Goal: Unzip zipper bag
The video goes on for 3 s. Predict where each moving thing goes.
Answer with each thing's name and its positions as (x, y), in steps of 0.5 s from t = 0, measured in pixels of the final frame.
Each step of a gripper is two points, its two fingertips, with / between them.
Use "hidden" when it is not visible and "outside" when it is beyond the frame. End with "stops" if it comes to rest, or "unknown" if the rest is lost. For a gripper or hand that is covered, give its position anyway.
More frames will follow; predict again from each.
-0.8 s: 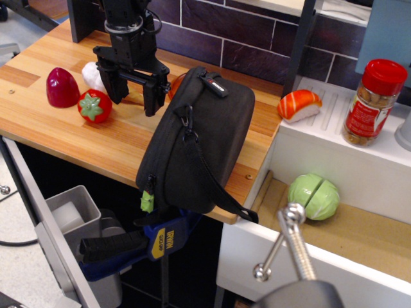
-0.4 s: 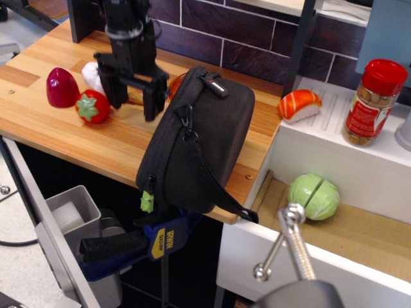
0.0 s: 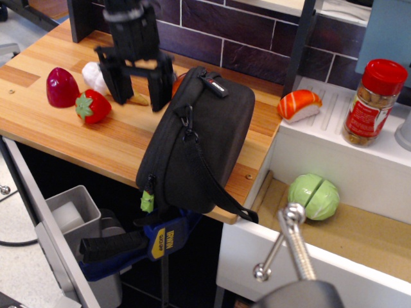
black robot gripper: (123, 103)/(157, 111) (72, 139)/(109, 152) (89, 201)/(128, 220) (116, 239)/(154, 260) (122, 222)/(163, 244) (127, 210)/(163, 228) (138, 209)/(160, 219)

